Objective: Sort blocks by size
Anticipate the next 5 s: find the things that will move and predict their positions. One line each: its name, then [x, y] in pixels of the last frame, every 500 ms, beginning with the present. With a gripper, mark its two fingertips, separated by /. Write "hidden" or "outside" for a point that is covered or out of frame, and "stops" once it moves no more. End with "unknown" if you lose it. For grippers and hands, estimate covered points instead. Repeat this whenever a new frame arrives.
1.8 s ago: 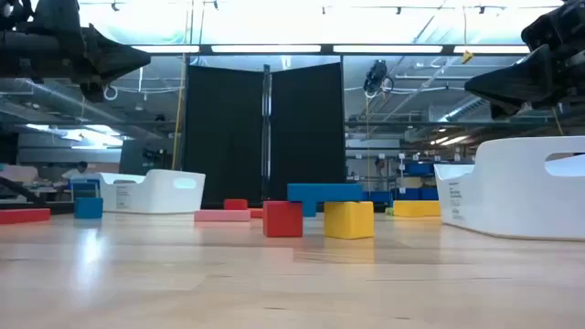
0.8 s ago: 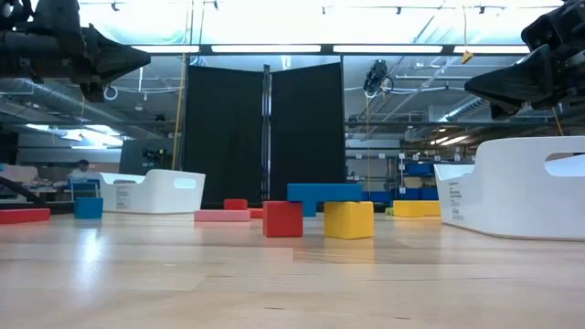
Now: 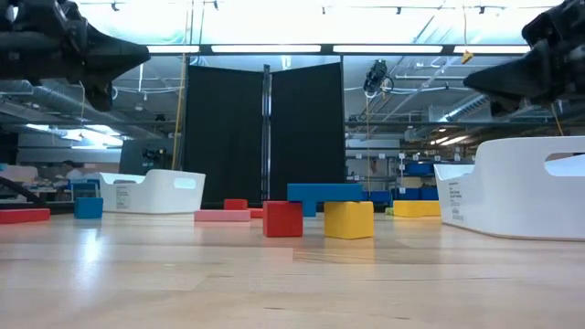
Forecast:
blue cube: [89, 207] [89, 207] [89, 207] [89, 207] [89, 207] [89, 207] [89, 207] [183, 179] [341, 131] [476, 104] [505, 138]
robot's left gripper: [149, 56]/[148, 52] [153, 82]/[157, 70] [86, 142]/[98, 147] [94, 166]/[106, 173] [88, 195]/[99, 202] [87, 206]/[98, 213] [87, 213]/[94, 218] [167, 187]/[174, 186] [349, 89]/[357, 74] [491, 107]/[507, 90] [494, 135]/[538, 92]
robot's right gripper: [467, 78]/[464, 81] [469, 30]/[465, 35] [471, 16]/[468, 21] [475, 7]/[471, 12] [475, 7]/[471, 12] [474, 9]/[471, 13] [474, 9]/[470, 14] [473, 10]/[470, 14] [477, 1]/[474, 6] outside/[476, 1] outside/[476, 1]

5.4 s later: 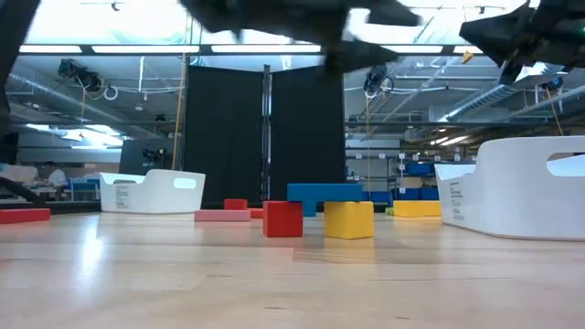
blue cube: [305, 207] [305, 207] [305, 207] [305, 207] [307, 207] [309, 203] [296, 188] [199, 138] [191, 138] hidden hidden
robot's left gripper: [396, 51]/[416, 17] [255, 48]/[260, 22] [217, 41]/[217, 13] [196, 41]/[192, 12] [193, 44]/[189, 15] [193, 43]/[188, 14] [187, 26]/outside outside outside outside outside
robot's right gripper: [460, 28]/[458, 33] [394, 56]/[396, 61] [313, 119]/[319, 121] [295, 172]/[317, 176] [297, 202]/[324, 203] [307, 215]/[324, 215] [289, 190]/[300, 192] [189, 134]/[200, 140] [183, 124]/[195, 133] [172, 116]/[190, 132] [174, 87]/[187, 94]

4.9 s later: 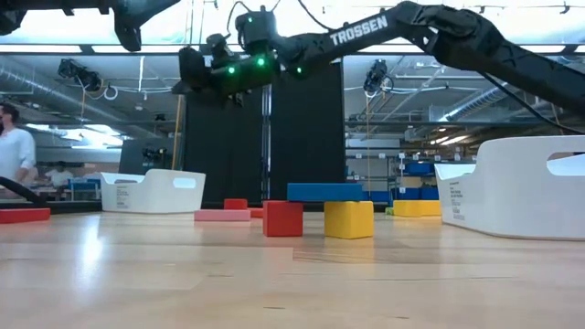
robot's left gripper: outside outside [189, 38]/[189, 13] [216, 95]/[226, 78] [248, 150]/[263, 141] [239, 172]/[263, 167] [225, 199]/[258, 196] [226, 210]/[257, 209] [231, 212]/[248, 212] [233, 211]/[246, 211] [262, 137]/[271, 132]
robot's right gripper: [175, 86]/[187, 94] [182, 119]/[192, 121] [290, 89]/[292, 91] [379, 63]/[381, 65] [390, 73]/[391, 74] [388, 67]/[389, 69] stops

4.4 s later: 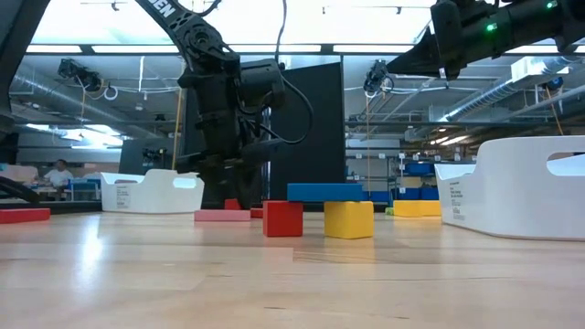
red cube: [236, 208] hidden hidden hidden [387, 62] [481, 118] hidden hidden hidden hidden hidden
robot's left gripper: [233, 212]/[246, 212] [253, 162]/[264, 158] outside outside [390, 67]/[398, 55] [480, 122]/[495, 112] [475, 138]/[511, 114] [347, 70]/[359, 50] [240, 29]/[245, 7] [203, 16]/outside [201, 20]/outside
robot's right gripper: [387, 69]/[389, 70] [387, 68]/[389, 69] [388, 58]/[390, 60] [388, 58]/[390, 60] outside outside outside outside [309, 68]/[315, 74] [256, 149]/[266, 152] [253, 199]/[263, 197]

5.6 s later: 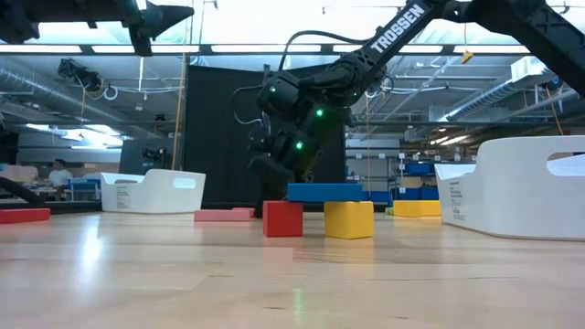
flat red block: [254, 213] [233, 193] [176, 133] [154, 134] hidden hidden hidden hidden hidden hidden hidden
robot's left gripper: [195, 9]/outside outside outside outside outside outside [187, 15]/outside [226, 69]/[231, 50] [266, 70]/[273, 51] [308, 114]/[311, 105] [322, 157]/[319, 147]
robot's right gripper: [259, 217]/[268, 214] [255, 214]/[260, 213] [178, 133]/[185, 137] [165, 141]/[172, 144] [170, 143]/[185, 150] [183, 92]/[194, 97] [293, 60]/[300, 67] [381, 33]/[386, 41] [410, 35]/[414, 41] [414, 42]/[418, 47] [414, 41]/[418, 47]

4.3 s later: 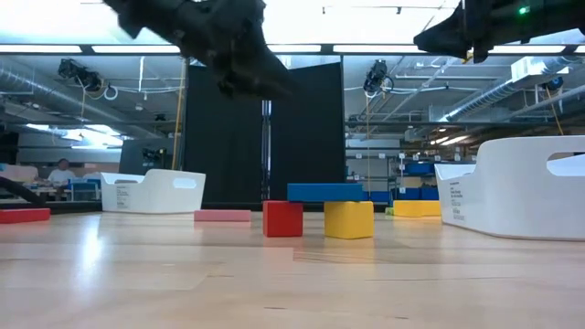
long blue block: [324, 192] [324, 192] [324, 192] [324, 192] [324, 192] [324, 192] [335, 174] [318, 112] [263, 109] [212, 133] [174, 163]
robot's left gripper: [291, 100]/[297, 87] [321, 140]/[319, 129] [321, 172]/[318, 164] [320, 196]/[318, 193] [324, 207]/[323, 207] [325, 213]/[326, 214] [331, 205]/[332, 204] [323, 122]/[328, 118] [253, 112]/[261, 109] [207, 141]/[217, 139] [165, 172]/[180, 172]
robot's right gripper: [414, 41]/[418, 47] [414, 42]/[418, 47] [414, 41]/[418, 47] [414, 40]/[418, 47] [414, 40]/[418, 46] [414, 39]/[418, 46] [414, 39]/[418, 46] [414, 41]/[418, 47] [414, 41]/[418, 47] [410, 41]/[414, 47] [397, 44]/[401, 50]

